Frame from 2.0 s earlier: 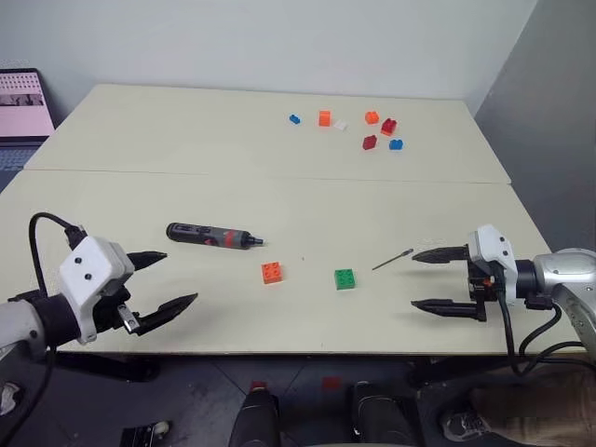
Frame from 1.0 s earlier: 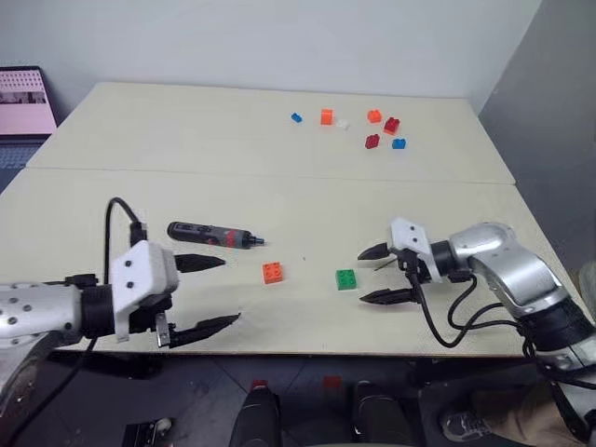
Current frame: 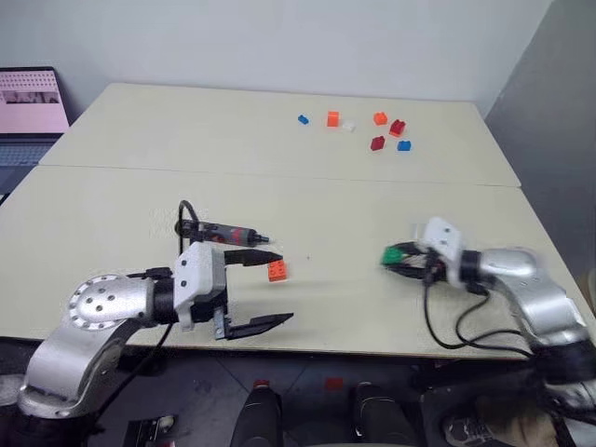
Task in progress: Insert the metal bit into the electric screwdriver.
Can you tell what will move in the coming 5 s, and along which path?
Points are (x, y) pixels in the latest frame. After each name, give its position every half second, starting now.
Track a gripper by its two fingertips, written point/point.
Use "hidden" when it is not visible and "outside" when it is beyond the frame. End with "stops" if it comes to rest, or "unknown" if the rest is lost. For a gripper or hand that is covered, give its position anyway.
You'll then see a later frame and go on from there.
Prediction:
green toy brick: (393, 256) (474, 262) (488, 257) hidden (481, 256) (481, 256) (481, 256) (492, 262) (486, 258) (489, 259) (492, 261)
orange toy brick: (277, 270) (269, 272) (269, 272) (261, 274) (263, 274) (263, 275) (264, 277) (392, 254) (482, 270) (488, 273) (493, 275)
black electric screwdriver: (221, 234) (210, 237) (210, 237) (199, 241) (203, 238) (203, 238) (204, 237) (214, 234) (210, 236) (212, 235) (215, 233)
left gripper: (283, 257)/(294, 314) (319, 246)/(326, 303) (322, 241)/(328, 298) (264, 248)/(274, 299) (204, 274)/(218, 321) (206, 266)/(223, 313) (211, 258)/(230, 306) (291, 235)/(303, 287) (336, 236)/(339, 292) (299, 226)/(302, 277) (246, 214)/(250, 259)
right gripper: (388, 248)/(385, 266) (471, 256)/(467, 270) (482, 250)/(474, 264) (406, 222)/(384, 256) (270, 246)/(268, 290) (259, 260)/(256, 293) (262, 267)/(258, 287) (395, 246)/(382, 262) (481, 264)/(471, 277) (446, 261)/(435, 286) (400, 256)/(388, 297)

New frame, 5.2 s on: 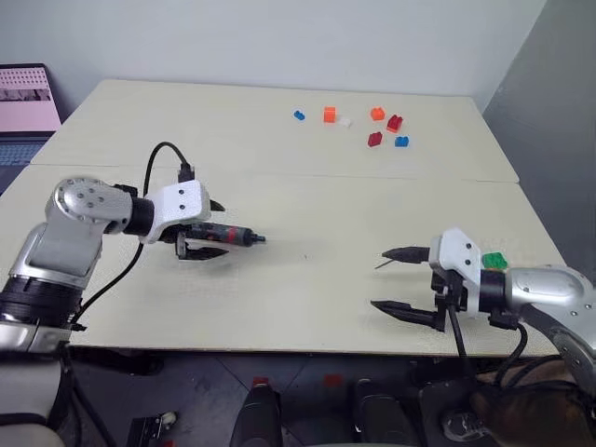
black electric screwdriver: (216, 233) (217, 232) (215, 233) (214, 233) (214, 232) (214, 232) (253, 217) (318, 194) (309, 201) (302, 205) (301, 206)
left gripper: (225, 210)/(229, 251) (232, 215)/(234, 252) (241, 225)/(245, 257) (242, 228)/(246, 255) (244, 229)/(247, 252) (246, 230)/(249, 249) (283, 204)/(286, 224) (340, 163)/(347, 182) (320, 169)/(331, 183) (303, 174)/(318, 185) (302, 175)/(316, 186)
right gripper: (381, 254)/(370, 302) (363, 260)/(350, 307) (355, 266)/(341, 312) (354, 267)/(340, 313) (352, 259)/(338, 307) (350, 250)/(335, 300) (361, 234)/(345, 286) (382, 213)/(362, 264) (377, 203)/(355, 253) (375, 204)/(354, 251) (389, 216)/(386, 262)

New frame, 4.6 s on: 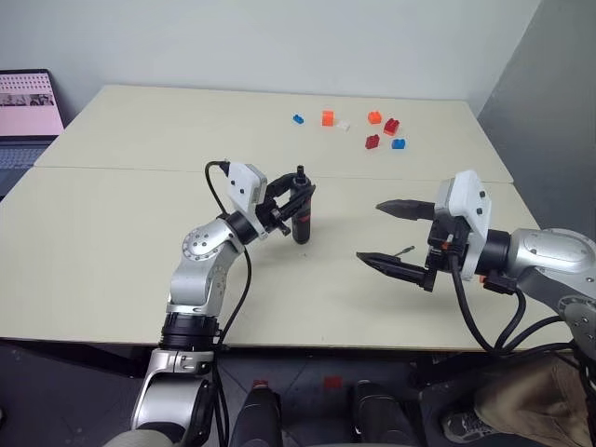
black electric screwdriver: (301, 206) (301, 206) (304, 207) (299, 209) (301, 207) (302, 203) (303, 197) (308, 196) (322, 210) (327, 222) (324, 226)
metal screwdriver bit: (393, 256) (393, 256) (393, 256) (386, 252) (379, 234) (376, 186) (372, 124) (357, 113) (350, 113) (344, 121) (337, 138)
left gripper: (301, 174)/(316, 185) (302, 175)/(317, 186) (307, 176)/(322, 188) (303, 179)/(318, 191) (305, 176)/(320, 187) (304, 171)/(319, 181) (303, 164)/(319, 173) (309, 164)/(325, 173) (326, 177)/(342, 190) (333, 188)/(346, 204) (329, 193)/(342, 211)
right gripper: (375, 207)/(356, 253) (393, 219)/(393, 264) (398, 233)/(408, 266) (393, 245)/(398, 258) (380, 230)/(383, 238) (374, 187)/(374, 192) (369, 131)/(368, 136) (353, 121)/(352, 126) (346, 122)/(345, 127) (341, 130)/(339, 135) (334, 146)/(332, 151)

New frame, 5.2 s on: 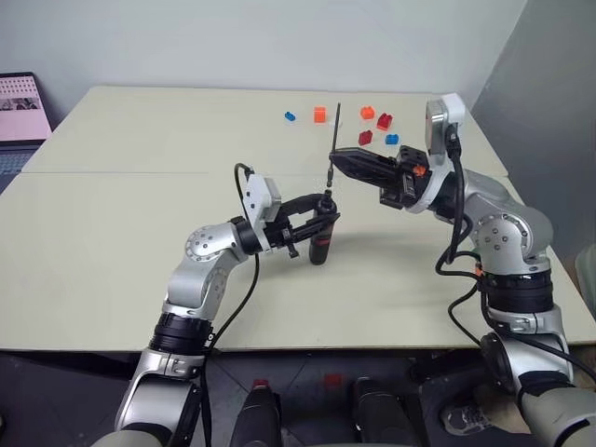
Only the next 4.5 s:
black electric screwdriver: (322, 228) (321, 229) (320, 229) (320, 229) (320, 229) (320, 229) (299, 205) (273, 200) (283, 213) (283, 212)
metal screwdriver bit: (334, 144) (330, 154) (328, 156) (326, 163) (325, 169) (328, 171) (326, 148) (330, 181) (348, 219) (347, 220)
left gripper: (327, 196)/(340, 214) (325, 196)/(338, 215) (323, 197)/(336, 215) (323, 197)/(336, 216) (322, 197)/(335, 218) (324, 198)/(337, 219) (309, 177)/(320, 196) (295, 184)/(301, 204) (295, 197)/(299, 221) (283, 182)/(286, 212)
right gripper: (331, 153)/(329, 157) (328, 160)/(326, 164) (326, 161)/(324, 166) (324, 168)/(322, 173) (323, 175)/(321, 179) (325, 181)/(324, 185) (365, 167)/(359, 205) (392, 182)/(378, 228) (397, 193)/(380, 236) (398, 191)/(380, 232)

